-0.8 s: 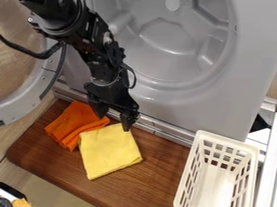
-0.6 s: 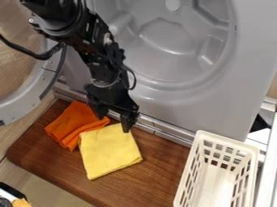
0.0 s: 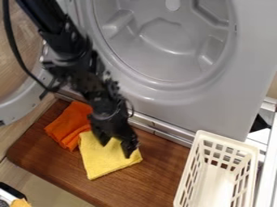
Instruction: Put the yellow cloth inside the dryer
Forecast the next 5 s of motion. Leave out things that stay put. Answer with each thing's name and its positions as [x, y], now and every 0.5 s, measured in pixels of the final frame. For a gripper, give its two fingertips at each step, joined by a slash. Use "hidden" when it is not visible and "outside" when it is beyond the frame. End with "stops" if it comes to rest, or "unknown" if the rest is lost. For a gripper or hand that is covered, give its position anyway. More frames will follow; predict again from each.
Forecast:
yellow cloth: [109, 150] [109, 151] [107, 148] [107, 146] [121, 147] [128, 125] [129, 94] [141, 82] [152, 71] [155, 66] [153, 66]
black robot gripper: [104, 145]/[127, 158] [103, 152]/[126, 164] [104, 151]/[118, 159] [106, 150]/[113, 155] [120, 151]/[125, 155] [126, 126]/[131, 130] [126, 94]/[131, 98] [139, 84]/[144, 88] [152, 75]/[157, 79] [154, 68]/[163, 75] [148, 64]/[163, 75]

